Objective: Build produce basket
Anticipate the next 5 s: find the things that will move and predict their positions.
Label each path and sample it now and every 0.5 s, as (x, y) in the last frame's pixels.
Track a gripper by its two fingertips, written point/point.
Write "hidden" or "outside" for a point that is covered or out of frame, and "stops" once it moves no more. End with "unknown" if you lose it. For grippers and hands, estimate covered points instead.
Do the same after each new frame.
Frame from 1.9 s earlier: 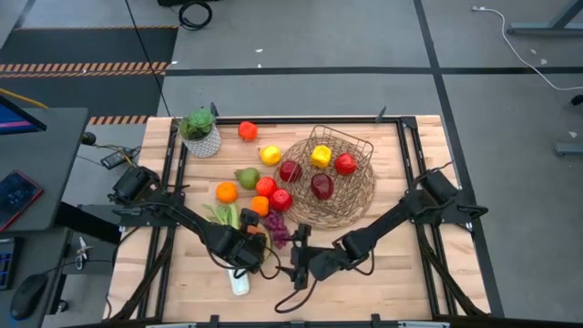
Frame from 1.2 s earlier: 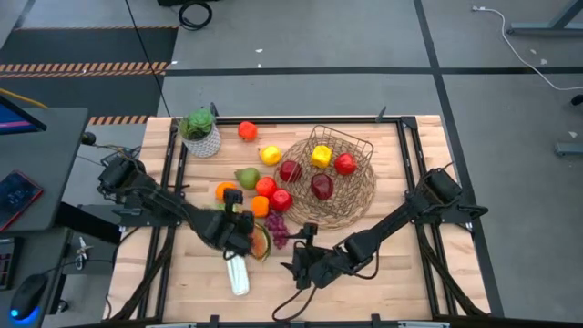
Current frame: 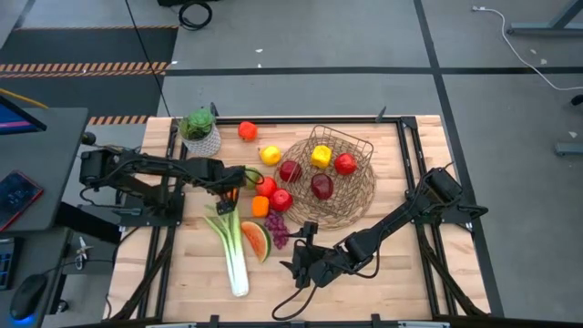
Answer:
round orange: (227, 192) (228, 192) (243, 189) (261, 205) (266, 231) (267, 248) (269, 252) (271, 254) (271, 254) (276, 256) (289, 248)
robot's left gripper: (225, 182)/(230, 201) (227, 184)/(230, 201) (238, 174)/(241, 192) (264, 197)/(260, 217) (271, 221)/(261, 242) (272, 238)/(262, 258) (272, 243)/(264, 262) (273, 243)/(266, 262) (274, 243)/(266, 263) (273, 237)/(264, 260) (267, 234)/(258, 257)
robot's right gripper: (281, 261)/(285, 236) (281, 261)/(285, 236) (282, 261)/(286, 236) (298, 264)/(305, 238) (280, 258)/(284, 234) (275, 268)/(274, 244) (275, 279)/(269, 253) (269, 268)/(264, 244) (268, 265)/(264, 245) (273, 263)/(270, 243) (291, 252)/(285, 241)

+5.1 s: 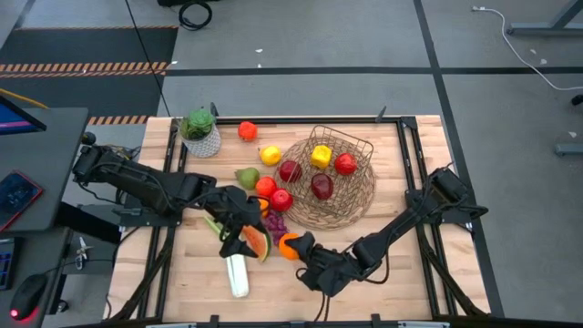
round orange: (291, 246) (290, 275) (292, 232) (294, 190) (281, 196) (269, 202) (286, 168) (282, 172) (285, 165) (302, 170) (319, 175)
robot's left gripper: (266, 233)/(257, 257) (265, 233)/(257, 256) (259, 233)/(252, 256) (258, 233)/(249, 256) (245, 208)/(237, 234) (233, 187)/(228, 214) (236, 187)/(233, 215) (241, 189)/(238, 216) stops
robot's right gripper: (292, 252)/(285, 242) (286, 283)/(285, 268) (300, 245)/(316, 223) (284, 195)/(302, 179) (265, 208)/(276, 189) (256, 217)/(262, 194) (278, 174)/(288, 159) (273, 174)/(284, 168) (275, 166)/(284, 166) (277, 163)/(286, 162) (314, 166)/(327, 153)

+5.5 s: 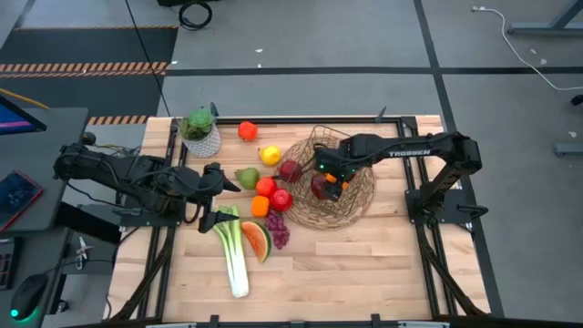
robot's left gripper: (241, 191)/(239, 218) (241, 191)/(239, 217) (240, 193)/(239, 219) (239, 193)/(238, 219) (236, 190)/(239, 215) (241, 188)/(246, 212) (234, 167)/(241, 189) (238, 158)/(238, 181) (242, 154)/(236, 176) (243, 161)/(237, 182) (246, 166)/(241, 186)
robot's right gripper: (330, 188)/(339, 173) (333, 184)/(340, 169) (332, 188)/(341, 170) (333, 195)/(344, 177) (323, 208)/(330, 183) (317, 237)/(327, 211) (303, 257)/(310, 230) (309, 269)/(313, 242) stops

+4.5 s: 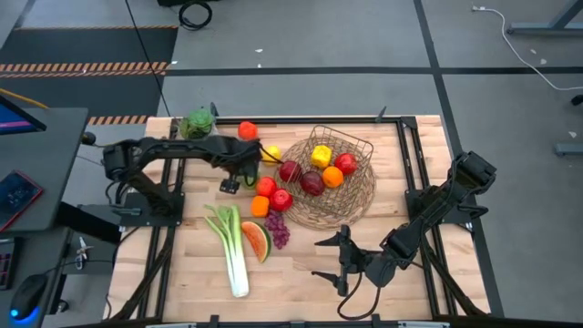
green pear: (248, 178) (248, 178) (248, 178) (248, 177) (249, 167) (251, 177) (253, 190) (255, 200) (255, 200) (252, 208) (261, 191)
robot's left gripper: (243, 161)/(237, 182) (246, 166)/(241, 186) (245, 171)/(242, 184) (243, 172)/(241, 183) (242, 162)/(241, 173) (249, 172)/(247, 185) (254, 202)/(249, 213) (253, 210)/(247, 217) (254, 210)/(247, 216) (260, 209)/(249, 222) (264, 177)/(259, 189)

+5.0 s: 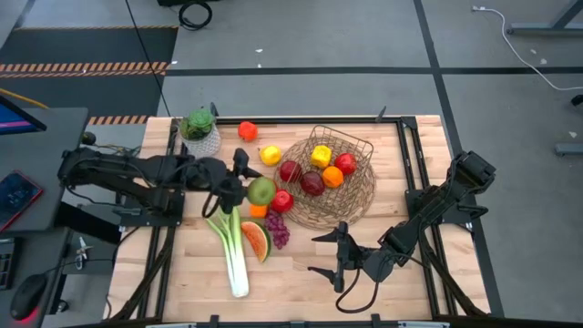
green pear: (261, 191) (255, 185) (261, 198) (260, 223) (268, 227) (276, 222) (283, 182) (291, 153) (297, 169) (298, 183) (296, 186)
robot's left gripper: (264, 177)/(259, 189) (256, 168)/(251, 174) (265, 188)/(256, 186) (269, 217)/(259, 210) (269, 230)/(261, 222) (281, 207)/(276, 209) (285, 154)/(290, 168) (291, 152)/(296, 164) (297, 169)/(299, 183) (297, 175)/(297, 190) (298, 177)/(298, 192)
robot's right gripper: (308, 266)/(312, 239) (308, 267)/(312, 239) (308, 267)/(312, 240) (308, 267)/(312, 240) (308, 267)/(311, 239) (308, 267)/(311, 240) (319, 260)/(324, 232) (335, 236)/(341, 207) (312, 209)/(320, 183) (309, 201)/(318, 175) (303, 203)/(309, 175)

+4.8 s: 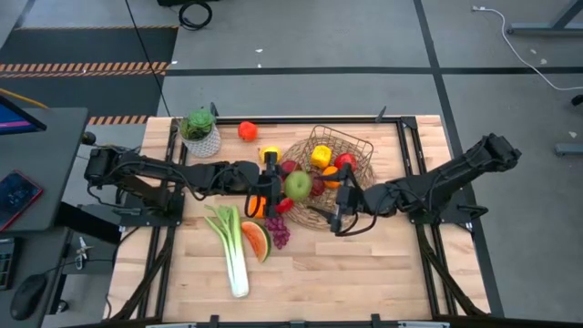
green pear: (298, 186) (294, 187) (294, 185) (307, 184) (315, 188) (320, 196) (326, 198) stops
robot's left gripper: (298, 177)/(297, 191) (299, 177)/(298, 192) (298, 174)/(298, 188) (302, 167)/(303, 181) (304, 173)/(305, 186) (302, 174)/(302, 187) (281, 176)/(282, 191) (269, 193)/(269, 203) (261, 174)/(262, 181) (255, 144)/(256, 149) (264, 144)/(265, 156)
robot's right gripper: (307, 205)/(313, 177) (293, 202)/(300, 173) (293, 200)/(301, 172) (305, 190)/(316, 167) (318, 201)/(328, 180) (323, 205)/(332, 183) (325, 215)/(333, 193) (299, 217)/(304, 192) (295, 175)/(304, 148) (300, 156)/(312, 129) (303, 144)/(315, 119)

